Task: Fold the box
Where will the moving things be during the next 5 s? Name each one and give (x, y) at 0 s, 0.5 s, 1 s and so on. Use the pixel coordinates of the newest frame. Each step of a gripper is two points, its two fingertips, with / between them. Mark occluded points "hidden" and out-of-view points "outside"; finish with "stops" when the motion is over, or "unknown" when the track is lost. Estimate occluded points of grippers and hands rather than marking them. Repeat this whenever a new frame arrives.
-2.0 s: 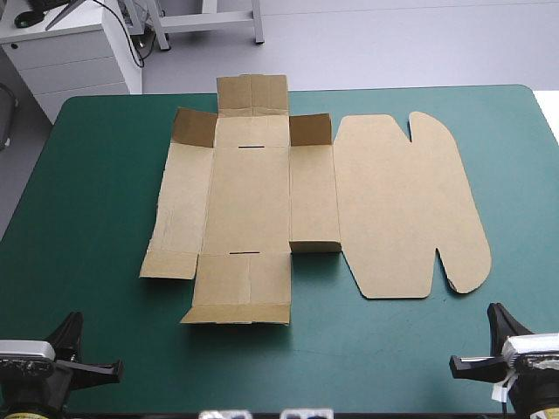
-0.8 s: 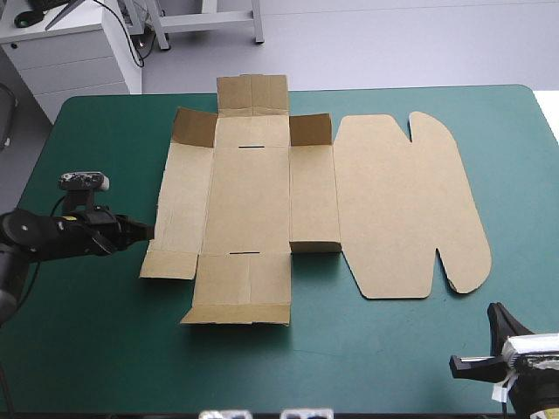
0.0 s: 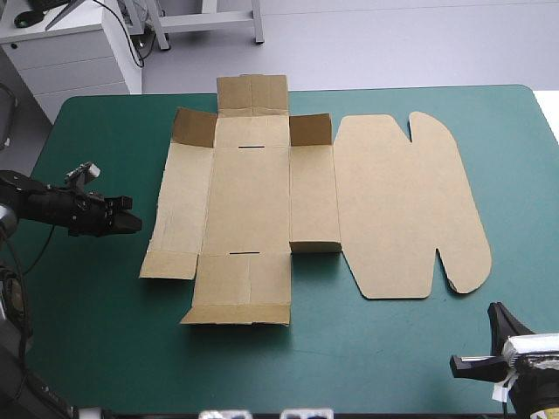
brown cardboard box: (311, 203) (311, 203) (310, 203) (310, 203) (309, 203) (309, 203) (309, 204) (304, 213) (293, 238) (291, 249) (294, 252)
left gripper: (141, 223)/(140, 229) (154, 222)/(151, 228) (166, 221)/(162, 227) (174, 219)/(169, 227) (179, 212)/(172, 228) (188, 212)/(180, 227) (190, 217)/(185, 223) (191, 214)/(188, 216) (203, 197)/(198, 194) (230, 163)/(225, 157) (246, 150)/(243, 141)

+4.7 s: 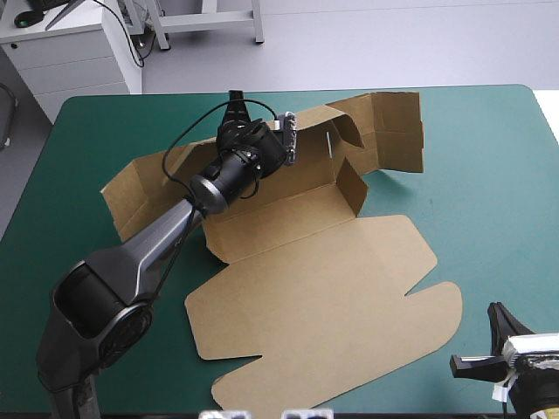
brown cardboard box: (293, 249) (295, 254) (297, 259) (299, 264) (298, 262) (297, 260) (297, 260) (297, 260) (297, 260) (291, 262) (287, 262)
left gripper: (245, 144)/(242, 137) (246, 154)/(244, 143) (246, 164)/(246, 150) (246, 175)/(248, 156) (245, 164)/(246, 146) (245, 157)/(245, 140) stops
right gripper: (492, 304)/(499, 303) (492, 304)/(499, 303) (492, 304)/(499, 303) (492, 304)/(499, 303) (492, 304)/(499, 303) (492, 279)/(500, 278) (480, 199)/(487, 199) (442, 121)/(447, 125) (406, 117)/(413, 126) (389, 149)/(395, 159) (374, 190)/(380, 195)

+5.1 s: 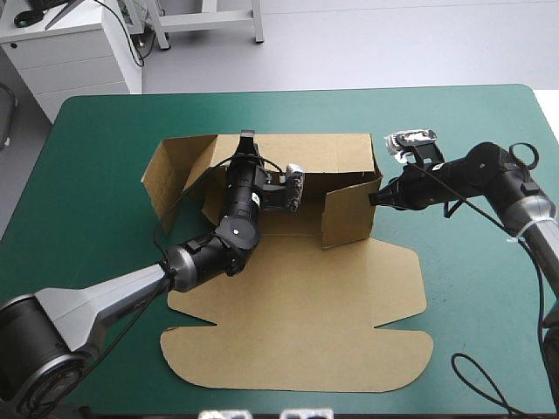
brown cardboard box: (286, 262) (287, 262) (287, 262) (284, 261) (274, 263) (266, 266) (278, 267) (322, 259) stops
left gripper: (246, 157)/(247, 140) (246, 157)/(247, 140) (245, 157)/(246, 140) (244, 157)/(245, 139) (238, 156)/(239, 138) (239, 159)/(239, 137) (250, 171)/(252, 139) (266, 199)/(264, 153) (232, 207)/(192, 147) (197, 216)/(119, 142) (152, 201)/(90, 152)
right gripper: (371, 197)/(377, 202) (366, 204)/(373, 208) (352, 207)/(366, 210) (337, 204)/(362, 202) (338, 202)/(358, 197) (342, 201)/(354, 197) (349, 197)/(360, 194) (378, 182)/(387, 181) (381, 181)/(390, 180) (383, 180)/(393, 179) (388, 178)/(398, 177)

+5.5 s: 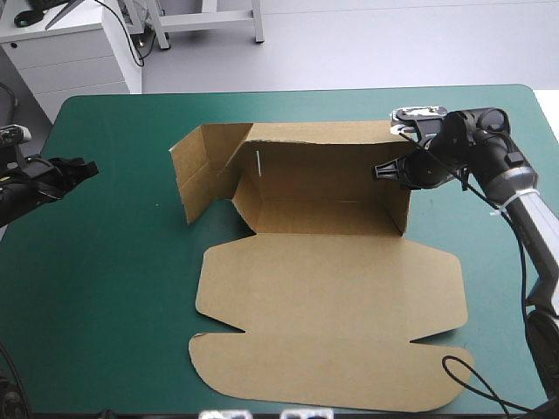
brown cardboard box: (321, 264) (317, 280) (318, 293) (318, 291) (318, 286) (318, 280) (318, 279) (317, 279) (315, 274) (321, 244) (320, 232)
left gripper: (97, 168)/(93, 174) (96, 164)/(91, 170) (95, 163)/(91, 169) (96, 163)/(91, 170) (96, 164)/(92, 170) (97, 164)/(92, 170) (97, 165)/(93, 171) (98, 165)/(93, 171) (100, 167)/(96, 174) (107, 169)/(103, 180) (172, 174)/(168, 190)
right gripper: (395, 175)/(404, 176) (399, 192)/(409, 194) (398, 208)/(408, 210) (390, 200)/(405, 202) (379, 187)/(402, 188) (369, 174)/(399, 175) (368, 190)/(400, 192) (374, 207)/(395, 205) (380, 200)/(393, 197) (403, 172)/(415, 169) (396, 159)/(409, 157)

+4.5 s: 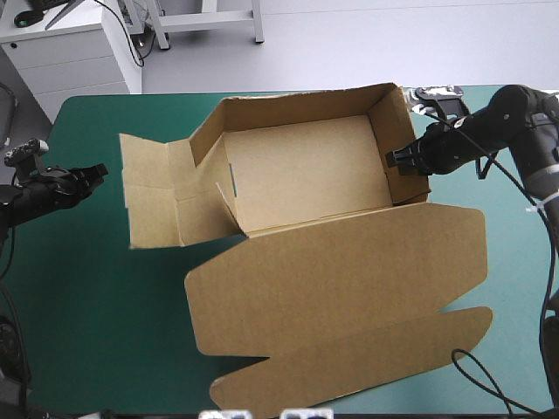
brown cardboard box: (321, 244) (320, 232) (341, 234) (342, 238) (343, 242) (346, 236) (348, 236) (348, 241) (346, 240) (336, 242) (336, 246)
left gripper: (107, 169)/(102, 180) (172, 174)/(167, 190) (216, 166)/(211, 181) (225, 160)/(216, 179) (234, 156)/(221, 177) (243, 162)/(226, 182) (250, 171)/(230, 187) (252, 176)/(232, 191) (252, 175)/(233, 190) (253, 178)/(224, 194) (252, 180)/(222, 196)
right gripper: (403, 172)/(415, 169) (396, 159)/(409, 157) (398, 155)/(411, 153) (396, 159)/(410, 156) (395, 162)/(408, 159) (394, 154)/(407, 151) (389, 151)/(402, 148) (384, 154)/(397, 150) (384, 155)/(397, 151) (377, 157)/(391, 153) (379, 160)/(392, 156)

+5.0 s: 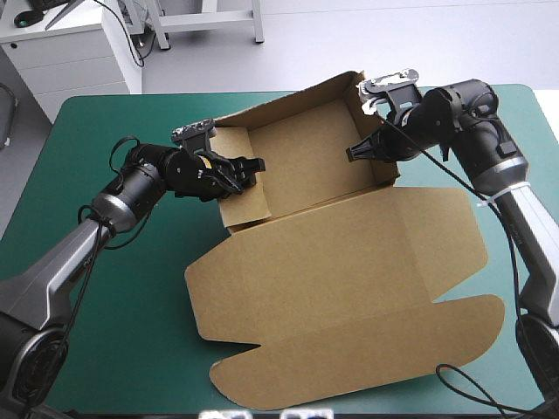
brown cardboard box: (337, 247) (319, 236) (306, 244) (303, 269) (303, 267) (302, 265) (304, 264) (308, 263) (309, 263) (310, 261) (318, 253)
left gripper: (253, 181)/(223, 197) (232, 173)/(211, 180) (223, 179)/(209, 179) (230, 195)/(218, 194) (230, 197)/(219, 196) (231, 198)/(219, 197) (238, 201)/(208, 194) (247, 173)/(206, 166) (220, 141)/(180, 141) (184, 126)/(148, 133) (152, 190)/(126, 194)
right gripper: (379, 160)/(392, 156) (377, 160)/(391, 158) (372, 174)/(385, 172) (366, 196)/(378, 193) (365, 195)/(377, 193) (364, 195)/(376, 192) (361, 194)/(385, 191) (359, 167)/(394, 163) (361, 153)/(399, 149) (366, 147)/(403, 144) (374, 155)/(402, 153)

